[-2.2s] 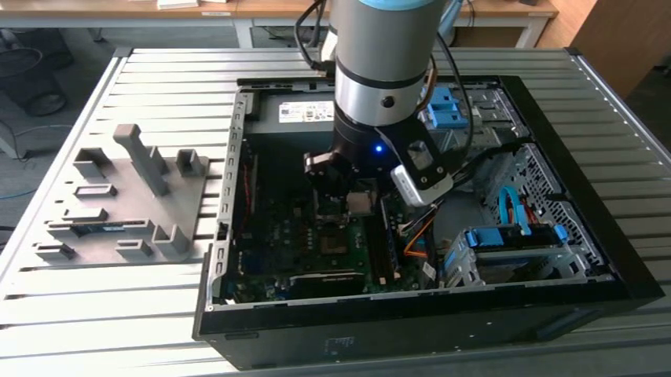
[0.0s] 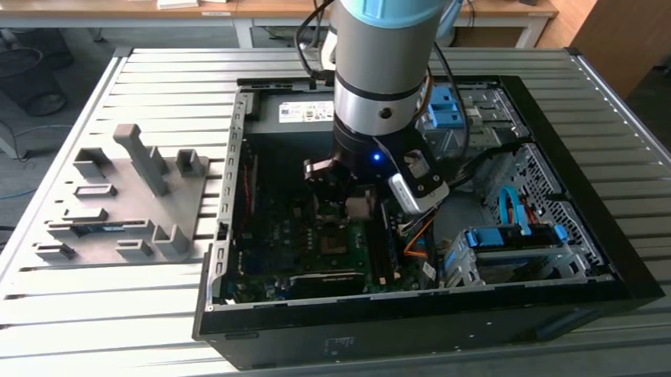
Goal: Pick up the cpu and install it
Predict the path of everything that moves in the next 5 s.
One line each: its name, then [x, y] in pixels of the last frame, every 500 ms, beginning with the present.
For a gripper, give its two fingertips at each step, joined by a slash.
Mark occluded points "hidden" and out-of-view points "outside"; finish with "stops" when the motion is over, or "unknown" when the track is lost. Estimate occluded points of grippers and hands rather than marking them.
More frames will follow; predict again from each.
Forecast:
square silver CPU: [358, 207] [357, 210] [356, 212] [355, 214] [352, 217] [349, 219] [348, 220] stops
gripper: [373, 211]/[346, 213] [372, 213]/[346, 215] [372, 215]/[345, 217] [368, 218]/[342, 221] [364, 222]/[338, 224] stops

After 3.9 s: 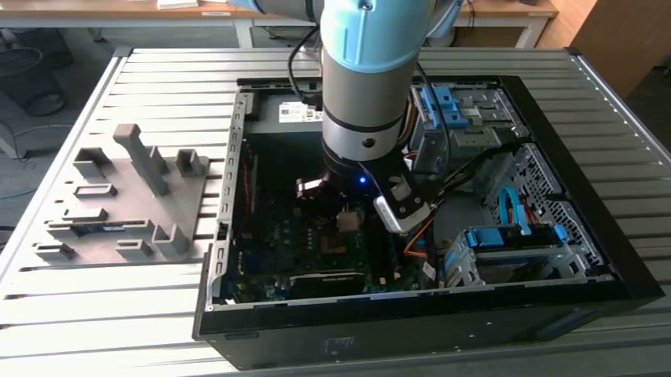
square silver CPU: [348, 221] [347, 222] [346, 224] [345, 225] [344, 227] [338, 229] [332, 231] [332, 234] stops
gripper: [363, 224]/[338, 227] [363, 225]/[338, 228] [363, 226]/[338, 229] [362, 228]/[337, 231] [361, 230]/[336, 232] [353, 232]/[328, 234] [348, 235]/[324, 237] [348, 238]/[324, 239] stops

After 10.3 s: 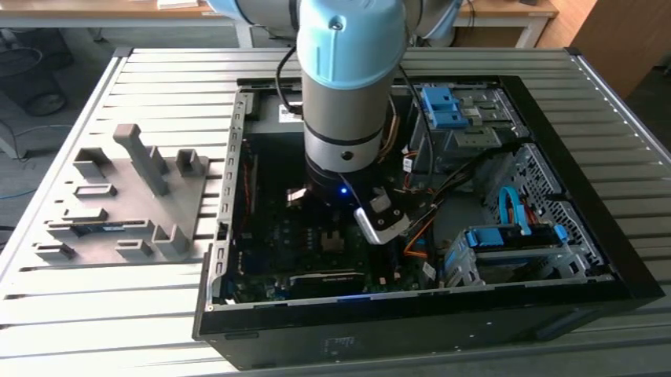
gripper: [346, 233]/[330, 234] [344, 230]/[343, 230] [349, 225]/[349, 225] [355, 223]/[355, 223] [357, 216]/[357, 216] [359, 208]/[358, 208] stops

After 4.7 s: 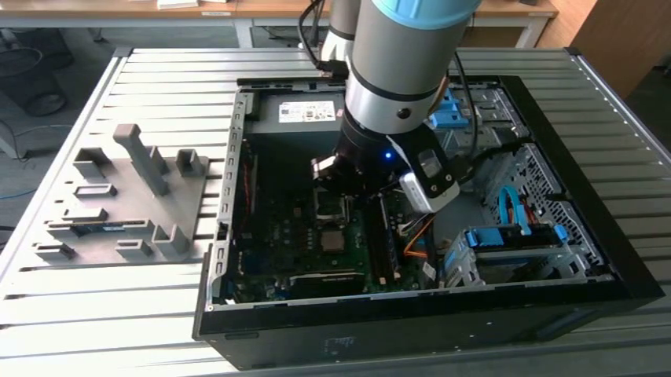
gripper: [358, 205]/[358, 205] [357, 206]/[357, 206] [356, 206]/[356, 206] [356, 207]/[355, 207] [355, 208]/[355, 208] [354, 209]/[354, 209] [354, 206]/[353, 207] [353, 201]/[353, 201] [352, 194]/[352, 194] [350, 188]/[350, 188] [349, 184]/[349, 184]

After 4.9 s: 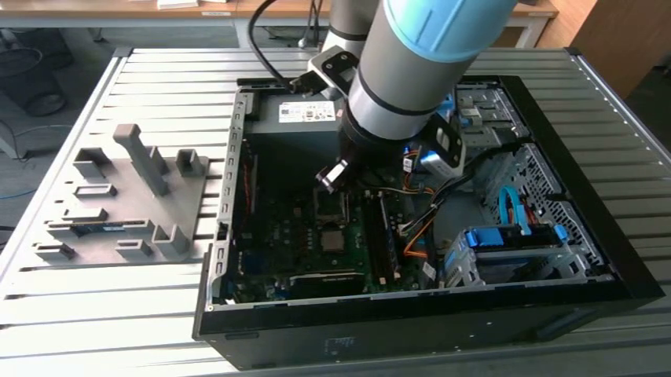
gripper: [349, 184]/[349, 184] [350, 184]/[350, 184] [355, 187]/[355, 187] [363, 187]/[363, 187] [369, 189]/[369, 189] [368, 192]/[368, 192] stops

